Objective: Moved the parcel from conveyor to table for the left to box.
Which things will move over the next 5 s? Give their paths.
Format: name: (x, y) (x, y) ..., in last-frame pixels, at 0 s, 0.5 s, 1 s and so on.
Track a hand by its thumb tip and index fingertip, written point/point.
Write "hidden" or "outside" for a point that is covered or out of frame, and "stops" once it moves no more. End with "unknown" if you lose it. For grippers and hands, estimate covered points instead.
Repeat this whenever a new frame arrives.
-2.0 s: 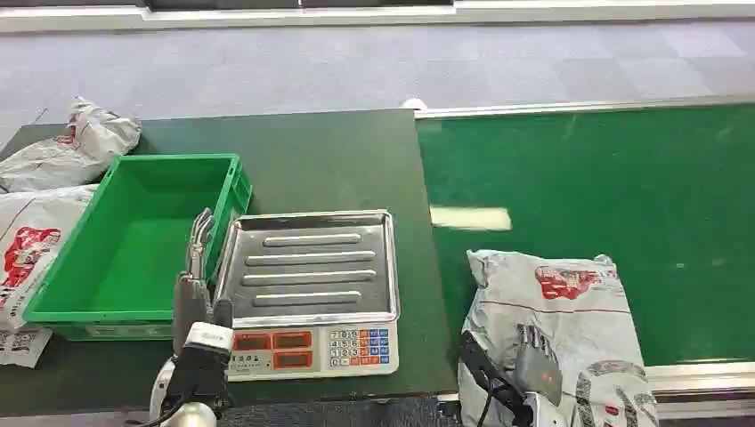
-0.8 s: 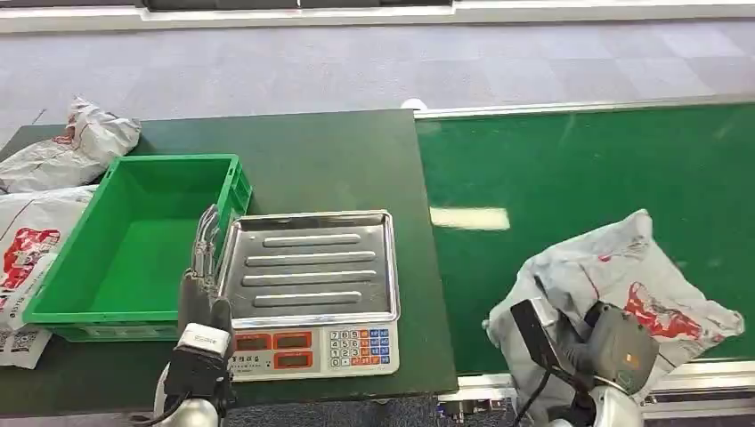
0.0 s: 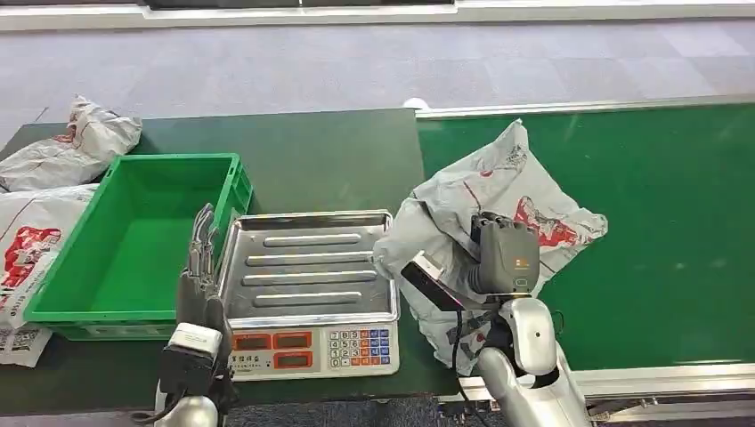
large white parcel with red and black print: (486, 242) (403, 206) (316, 100) (344, 147) (334, 190) (324, 233) (321, 261) (347, 233) (360, 227) stops
small white parcel with red print: hidden hidden (743, 283) (711, 321) (702, 322) (693, 323) (683, 325) (674, 325) (664, 326) (657, 328) (646, 328)
left robot hand: (216, 300)/(210, 204) (209, 297)/(204, 202) (206, 291)/(205, 199) (205, 288)/(202, 199) (177, 295)/(169, 201) (148, 301)/(136, 203) (124, 308)/(109, 205) (117, 317)/(104, 212) (115, 316)/(104, 210) (206, 291)/(166, 177) (271, 218)/(269, 110)
right robot hand: (458, 248)/(475, 221) (368, 245)/(365, 206) (289, 59)/(280, 18) (330, 100)/(332, 59) (316, 152)/(312, 117) (301, 204)/(293, 175) (295, 234)/(282, 205) (327, 179)/(306, 124) (352, 151)/(327, 80) (368, 166)/(348, 96) (424, 297)/(412, 232)

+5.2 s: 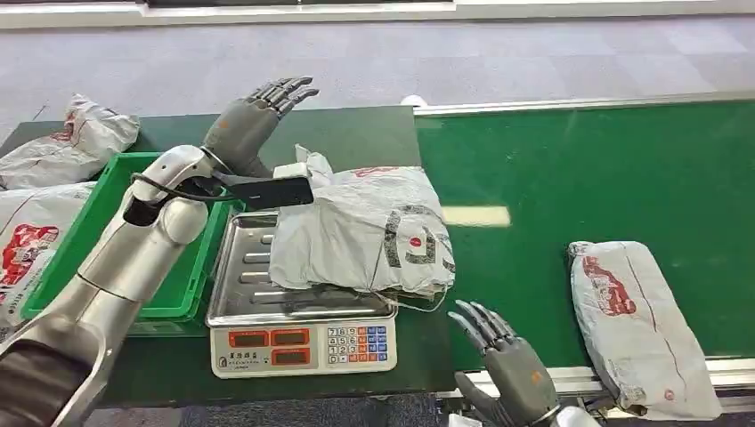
large white parcel with red and black print: (361, 230) (361, 230) (363, 230) (374, 228) (375, 226) (375, 226) (376, 227) (379, 229) (382, 231) (368, 227) (279, 179)
small white parcel with red print: (639, 327) (629, 327) (618, 328) (606, 330) (593, 330) (583, 330) (573, 331) (565, 332) (557, 333) (539, 333) (523, 331)
digital weighing scale: (307, 295) (307, 295) (307, 295) (307, 295) (307, 295) (307, 295) (308, 295) (312, 295) (315, 295) (307, 297) (291, 291)
green plastic box: (143, 245) (143, 245) (143, 245) (143, 245) (143, 245) (143, 245) (145, 245) (152, 243) (158, 242) (147, 247) (124, 248)
left robot hand: (274, 179)/(311, 79) (262, 201)/(290, 143) (269, 239)/(288, 217) (273, 236)/(300, 192) (251, 197)/(289, 137) (276, 182)/(329, 122) (338, 204)/(395, 149) (365, 244)/(406, 196) (392, 283)/(416, 244) (385, 276)/(401, 251) (299, 196)/(314, 167)
right robot hand: (458, 376)/(448, 313) (512, 416)/(516, 346) (589, 383)/(587, 315) (593, 374)/(587, 305) (589, 381)/(581, 313) (578, 382)/(569, 314) (558, 374)/(547, 307) (531, 364)/(520, 299) (505, 354)/(493, 291) (495, 357)/(484, 297) (494, 369)/(486, 308)

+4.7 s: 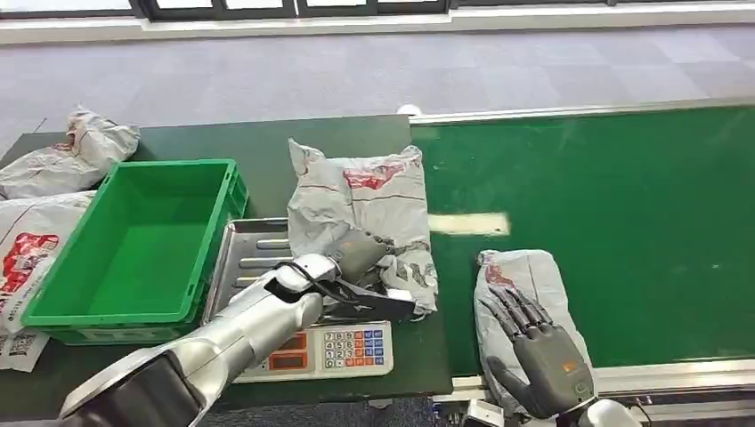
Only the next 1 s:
large white parcel with red and black print: (362, 226) (224, 147) (136, 128)
small white parcel with red print: (531, 333) (518, 330) (505, 331)
digital weighing scale: (302, 298) (283, 287) (281, 287)
green plastic box: (139, 250) (114, 247) (109, 248)
left robot hand: (380, 275)/(395, 250) (245, 144)/(260, 112) (144, 119)/(160, 81)
right robot hand: (491, 359)/(480, 298) (497, 376)/(490, 314) (513, 399)/(513, 333)

